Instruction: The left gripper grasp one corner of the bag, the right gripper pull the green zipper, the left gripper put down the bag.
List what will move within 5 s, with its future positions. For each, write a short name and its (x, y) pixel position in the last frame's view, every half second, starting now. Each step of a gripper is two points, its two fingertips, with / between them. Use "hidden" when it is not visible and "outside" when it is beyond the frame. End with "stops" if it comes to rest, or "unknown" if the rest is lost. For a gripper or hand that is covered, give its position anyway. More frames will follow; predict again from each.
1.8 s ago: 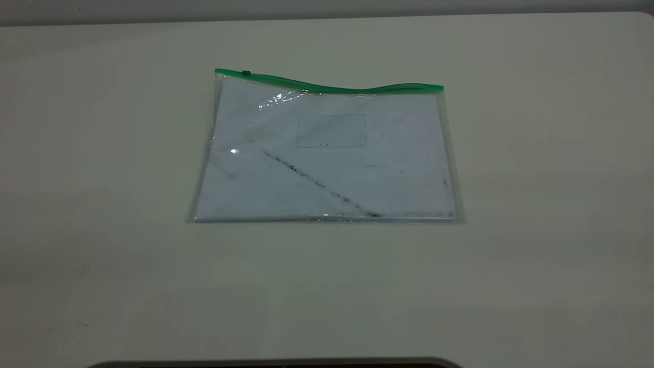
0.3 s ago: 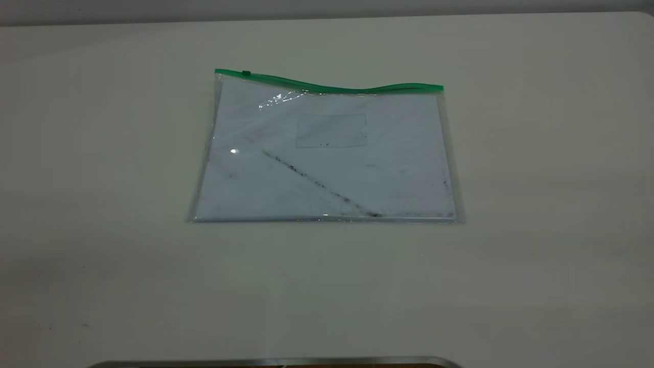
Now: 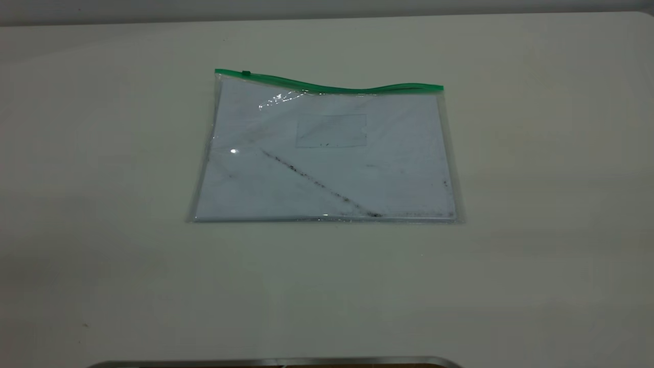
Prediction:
clear bag with green zipper: (327, 152) (327, 152) (327, 152) (327, 152) (326, 149) (322, 142) (318, 135) (318, 123) (324, 146) (332, 163) (341, 163)
green zipper slider: (246, 74) (246, 74) (246, 74) (246, 74) (247, 67) (251, 51) (254, 36) (255, 26) (310, 21) (325, 29) (342, 36)
robot's left gripper: outside outside outside (111, 56)/(143, 48) (182, 85)/(204, 76) (230, 108)/(249, 99) (253, 101)/(259, 99) (260, 27)/(261, 27) (298, 55)/(297, 57) (305, 59)/(304, 61) (332, 61)/(331, 64)
robot's right gripper: outside outside outside (440, 2)/outside (438, 1)/outside (440, 0)/outside outside outside (371, 18)/(397, 13) outside (339, 24)/(360, 10)

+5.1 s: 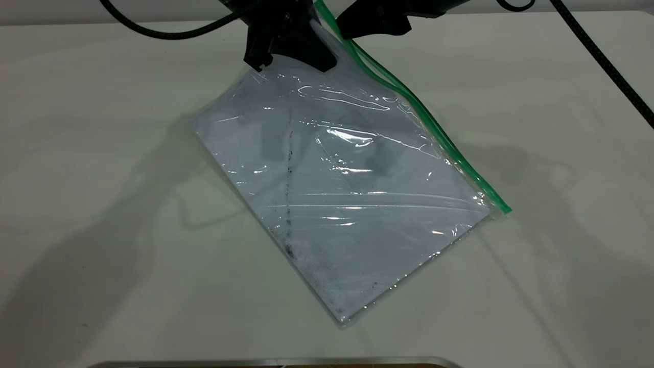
clear bag with green zipper: (342, 164) (343, 163) (345, 162) (348, 160) (348, 159) (348, 158) (344, 148) (326, 115) (298, 82) (273, 69) (260, 59)
green zipper slider: (344, 37) (345, 37) (347, 36) (348, 33) (347, 32) (346, 31) (348, 30) (356, 25) (378, 34) (400, 77) (419, 101)
robot's left gripper: (332, 61)/(331, 64) (331, 61)/(331, 64) (335, 57)/(334, 60) (336, 56)/(335, 59) (336, 56)/(336, 58) (336, 54)/(336, 57) (333, 39)/(333, 42) (313, 10)/(312, 13) outside outside outside
robot's right gripper: (338, 24)/(359, 11) (336, 37)/(358, 27) (339, 32)/(352, 26) (340, 31)/(349, 27) (336, 23)/(346, 20) (340, 25)/(342, 24) (345, 25)/(346, 24) (356, 22)/(358, 21) (380, 29)/(382, 28) (408, 103)/(410, 101) (418, 111)/(421, 109)

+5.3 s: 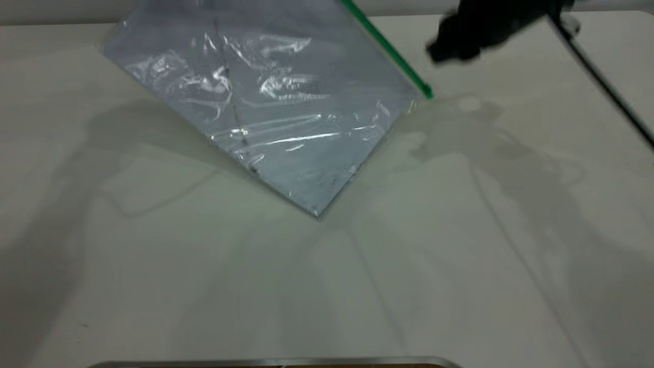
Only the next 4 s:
clear bag with green zipper: (268, 56) (293, 107) (319, 158) (325, 171) stops
green zipper slider: (426, 89) (446, 118) (466, 146) (471, 153) stops
robot's left gripper: outside (294, 49)/(296, 51) outside outside stops
robot's right gripper: (428, 51)/(441, 43) outside outside outside stops

